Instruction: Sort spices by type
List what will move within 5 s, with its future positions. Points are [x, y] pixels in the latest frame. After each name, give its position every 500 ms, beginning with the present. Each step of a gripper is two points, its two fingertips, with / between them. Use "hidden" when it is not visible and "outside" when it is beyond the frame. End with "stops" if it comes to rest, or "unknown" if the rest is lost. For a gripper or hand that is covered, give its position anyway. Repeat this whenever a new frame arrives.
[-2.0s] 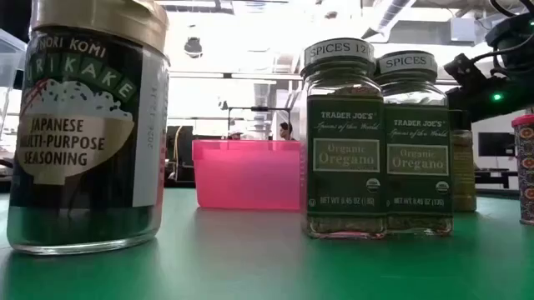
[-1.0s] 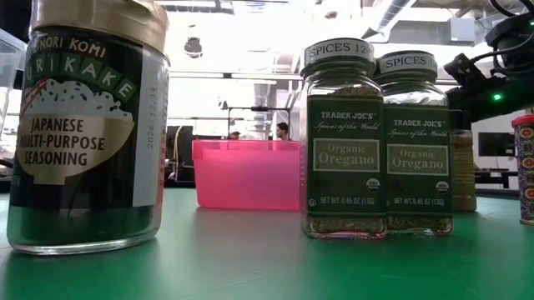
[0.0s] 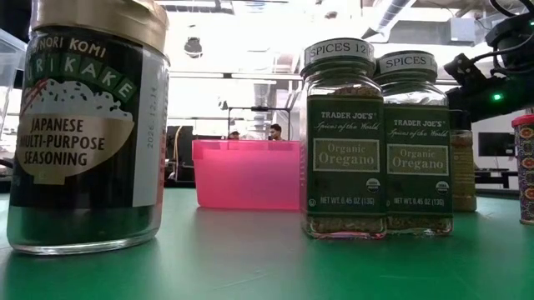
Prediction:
robot's left gripper: [146, 99]/[148, 94] [147, 99]/[149, 90] [145, 68]/[146, 58] [172, 54]/[174, 42] [193, 45]/[200, 27] [190, 36]/[196, 17] [181, 31]/[186, 12] stops
robot's right gripper: [401, 127]/[407, 125] [398, 114]/[406, 121] [397, 84]/[401, 114] [403, 49]/[408, 75] [399, 59]/[398, 80] [388, 104]/[385, 116] [383, 110]/[383, 121] [390, 149]/[388, 149] [392, 149]/[392, 151] [386, 115]/[385, 119] [356, 90]/[361, 95]

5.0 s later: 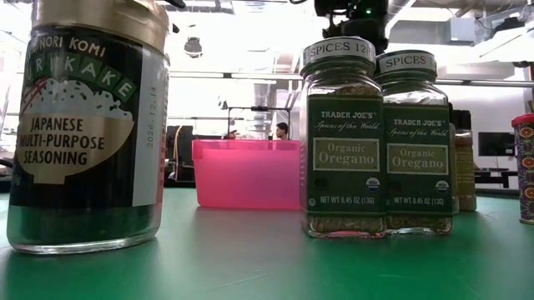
robot's left gripper: [180, 30]/[186, 9] [182, 34]/[188, 14] [183, 35]/[189, 14] [183, 35]/[189, 13] [183, 35]/[189, 13] [181, 39]/[186, 19] [181, 38]/[186, 20] [179, 40]/[184, 22] stops
robot's right gripper: [356, 90]/[361, 95] [327, 96]/[334, 100] [308, 133]/[316, 133] [309, 151]/[318, 151] [310, 115]/[323, 118] [346, 66]/[362, 78] [429, 67]/[418, 83] [476, 68]/[429, 89] [478, 118]/[427, 128] [471, 140]/[429, 146] [465, 142]/[439, 146]

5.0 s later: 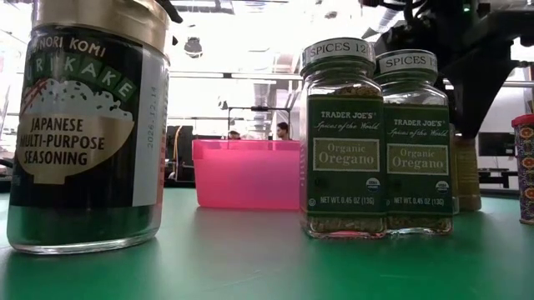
robot's left gripper: [178, 42]/[182, 24] [177, 39]/[181, 18] [182, 44]/[186, 23] [193, 35]/[196, 13] [192, 37]/[196, 16] [192, 37]/[196, 16] [198, 32]/[202, 7] [203, 30]/[204, 1] [200, 39]/[205, 11] [198, 42]/[202, 16] [193, 47]/[197, 23]
robot's right gripper: [465, 142]/[439, 146] [422, 120]/[415, 123] [347, 84]/[355, 87] [323, 105]/[333, 108] [322, 136]/[334, 137] [321, 135]/[335, 137] [327, 126]/[343, 129] [351, 51]/[356, 67] outside/[411, 40] [442, 77]/[411, 99] [437, 108]/[411, 129]

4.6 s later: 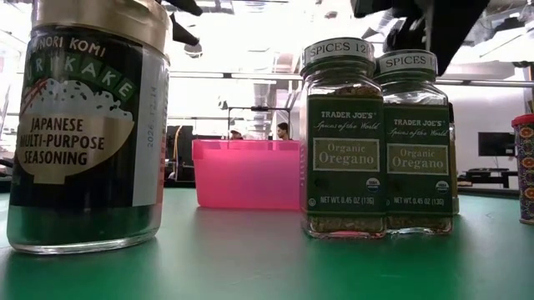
robot's left gripper: [197, 44]/[201, 18] [193, 47]/[197, 23] [194, 47]/[197, 23] [191, 41]/[193, 12] [190, 43]/[196, 16] [189, 50]/[200, 26] stops
robot's right gripper: [434, 82]/[407, 105] [438, 117]/[413, 136] [430, 138]/[413, 150] [419, 126]/[415, 130] [381, 113]/[386, 115] [345, 115]/[351, 115] [323, 132]/[329, 132] [318, 133]/[320, 134] [321, 141]/[324, 143] [320, 148]/[326, 150] [325, 119]/[334, 125]

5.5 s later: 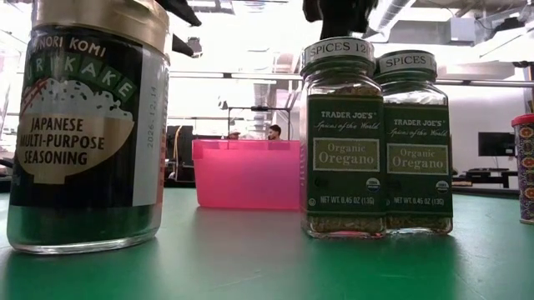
furikake seasoning jar with gold lid: [88, 124] [88, 124] [88, 124] [88, 124] [88, 124] [85, 123] [79, 122] [82, 115] [201, 40] hidden hidden
robot's left gripper: [193, 56]/[200, 30] [193, 54]/[189, 17] outside [161, 1]/outside [162, 56]/outside [142, 60]/outside [146, 97]/[18, 10] [135, 88]/[55, 21] [218, 26]/outside [255, 82]/[258, 73] [253, 125]/[259, 122]
robot's right gripper: [316, 59]/[325, 80] [387, 30]/[398, 60] outside/[463, 33] outside/[432, 27] [400, 23]/[427, 45] [394, 18]/[423, 42] [394, 20]/[423, 42] [394, 20]/[423, 42] [396, 21]/[425, 43] [364, 24]/[403, 49] [319, 36]/[363, 61]

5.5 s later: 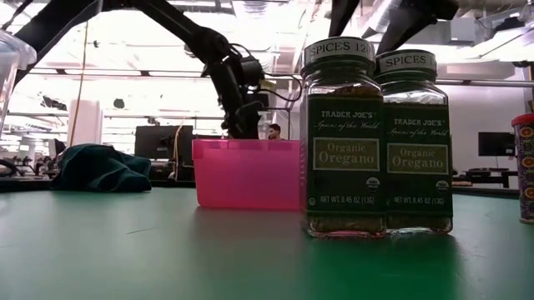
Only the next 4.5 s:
robot's left gripper: [248, 149]/[256, 147] [258, 129]/[266, 125] [272, 76]/[281, 65] [281, 14]/outside outside [194, 11]/outside [182, 13]/outside [180, 13]/outside [180, 12]/outside [178, 12]/outside
robot's right gripper: [328, 49]/[372, 67] [348, 50]/[388, 67] outside/[447, 6] outside outside outside outside outside outside outside

